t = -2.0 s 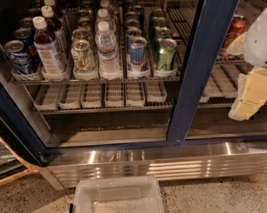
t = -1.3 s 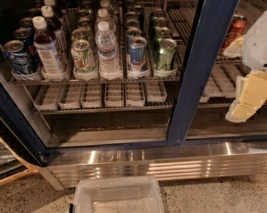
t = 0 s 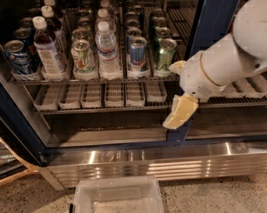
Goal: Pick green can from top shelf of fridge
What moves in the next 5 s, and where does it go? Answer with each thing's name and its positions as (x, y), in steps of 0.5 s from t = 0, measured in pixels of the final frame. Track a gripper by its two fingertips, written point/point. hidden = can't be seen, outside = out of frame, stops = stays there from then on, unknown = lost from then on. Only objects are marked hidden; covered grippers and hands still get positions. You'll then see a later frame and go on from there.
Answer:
robot gripper: (164, 126)/(169, 68) (158, 111)/(176, 54) (151, 106)/(177, 52) (144, 105)/(175, 55) (137, 104)/(174, 58) (139, 101)/(171, 61) (141, 92)/(161, 68) (134, 94)/(159, 69) (126, 99)/(155, 74) (120, 101)/(154, 78) (121, 98)/(162, 73)

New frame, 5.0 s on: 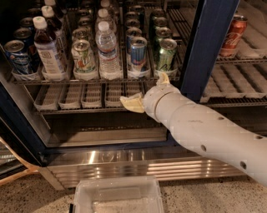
robot gripper: (121, 98)/(162, 73) (123, 87)/(168, 61) (128, 69)/(177, 45) (134, 62)/(183, 39) (139, 71)/(184, 52) (139, 74)/(182, 54) (136, 72)/(178, 52) (134, 64)/(176, 45) (136, 55)/(180, 35) (142, 54)/(182, 32) (148, 53)/(184, 30)

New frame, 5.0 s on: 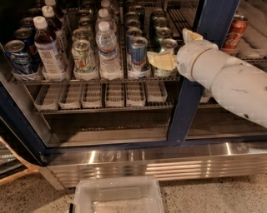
robot gripper: (148, 53)/(184, 30) (148, 54)/(184, 32) (149, 58)/(184, 36) (145, 73)/(181, 51) (132, 79)/(169, 60) (122, 77)/(159, 60) (119, 68)/(161, 50) (121, 67)/(161, 50) (124, 70)/(167, 55) (131, 70)/(176, 58) (139, 58)/(179, 49)

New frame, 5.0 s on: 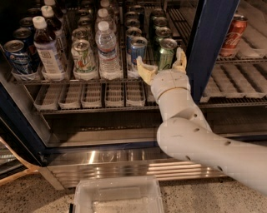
robot gripper: (139, 58)/(179, 49) (143, 54)/(181, 45) (148, 50)/(183, 42) (151, 47)/(184, 40) (153, 47)/(183, 41) (152, 50)/(181, 44) (155, 55)/(180, 53) (155, 56)/(180, 54) (155, 56)/(180, 55) (155, 54)/(180, 54) (154, 53)/(180, 52)

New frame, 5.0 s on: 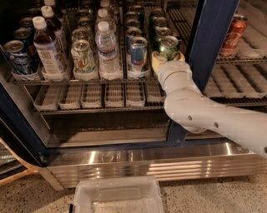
green can: (167, 54) (168, 53) (169, 52) (167, 48) (162, 40) (123, 14) (102, 2) hidden hidden hidden hidden
robot gripper: (154, 53)/(180, 52) (155, 52)/(180, 52) (156, 51)/(181, 50) (154, 48)/(181, 47) (148, 43)/(177, 39) (107, 21)/(141, 9) (83, 5)/(117, 0) outside outside outside outside

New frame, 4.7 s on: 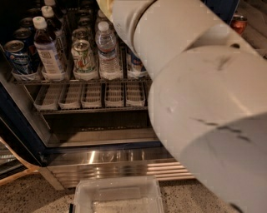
green can: hidden hidden hidden (140, 27) (136, 30) (147, 60) (147, 73) (139, 78) (122, 84) (98, 94) (83, 105)
robot gripper: outside (92, 1)/(129, 0) (101, 15)/(139, 9) (113, 36)/(153, 24) (114, 47)/(154, 31) (125, 75)/(164, 55) (126, 88)/(164, 66) (119, 94)/(155, 71) (103, 103)/(139, 75) (80, 117)/(115, 81) (65, 131)/(100, 89)

